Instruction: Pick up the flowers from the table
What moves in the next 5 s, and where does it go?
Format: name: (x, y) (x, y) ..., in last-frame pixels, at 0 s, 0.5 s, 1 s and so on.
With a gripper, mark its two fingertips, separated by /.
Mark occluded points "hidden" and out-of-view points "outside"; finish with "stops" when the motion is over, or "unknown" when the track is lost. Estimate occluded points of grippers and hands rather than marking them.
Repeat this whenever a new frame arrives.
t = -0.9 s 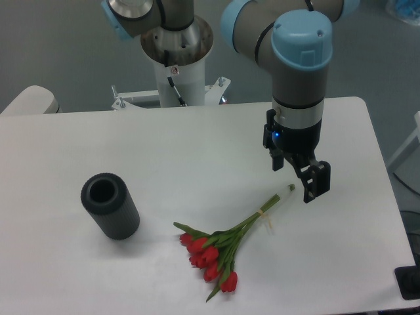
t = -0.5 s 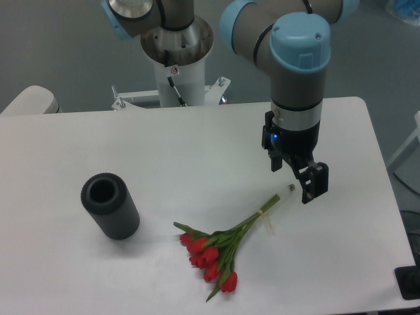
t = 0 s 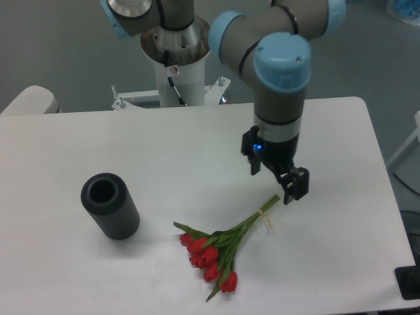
bouquet of red tulips: (226, 243) (226, 243) (226, 243) (226, 243) (226, 243) (226, 243) (225, 243) (224, 242) (218, 243) (206, 252) (193, 241)
gripper: (286, 200)/(256, 174) (262, 210)/(228, 191) (265, 224)/(236, 203) (261, 230)/(231, 210) (252, 236)/(224, 215) (239, 241)/(214, 218) (236, 243)/(208, 222) (227, 243)/(217, 236) (225, 243)/(219, 238) (214, 245)/(208, 241) (209, 230)/(202, 225)

